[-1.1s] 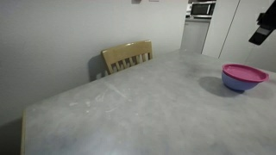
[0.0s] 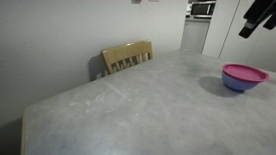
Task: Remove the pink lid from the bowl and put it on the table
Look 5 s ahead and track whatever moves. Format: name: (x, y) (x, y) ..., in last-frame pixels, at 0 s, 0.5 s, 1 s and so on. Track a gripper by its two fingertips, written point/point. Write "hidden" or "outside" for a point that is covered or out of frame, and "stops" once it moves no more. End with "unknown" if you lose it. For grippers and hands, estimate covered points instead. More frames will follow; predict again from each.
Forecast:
gripper: (266, 26)/(244, 34) (262, 38)/(241, 41) (251, 52)/(233, 52) (250, 51)/(232, 52) (260, 50)/(239, 50) (269, 47)/(249, 47) (248, 53)/(232, 50) (243, 62)/(225, 62) (240, 66)/(222, 66) (238, 67)/(220, 68) (235, 69)/(220, 69)

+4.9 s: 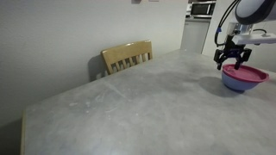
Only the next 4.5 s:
pink lid: (245, 73) (246, 72) (247, 72) (244, 69) (236, 65) (222, 66) (201, 71) (187, 80) (184, 85) (183, 86)
gripper: (236, 69)/(220, 69) (231, 70)/(224, 70) (228, 70)/(226, 70) (228, 67)/(225, 67) (224, 59)/(222, 60) (210, 61)/(209, 62) (187, 68)/(186, 69) (175, 78)/(174, 79) (173, 84)/(171, 86) (173, 77)/(166, 83)

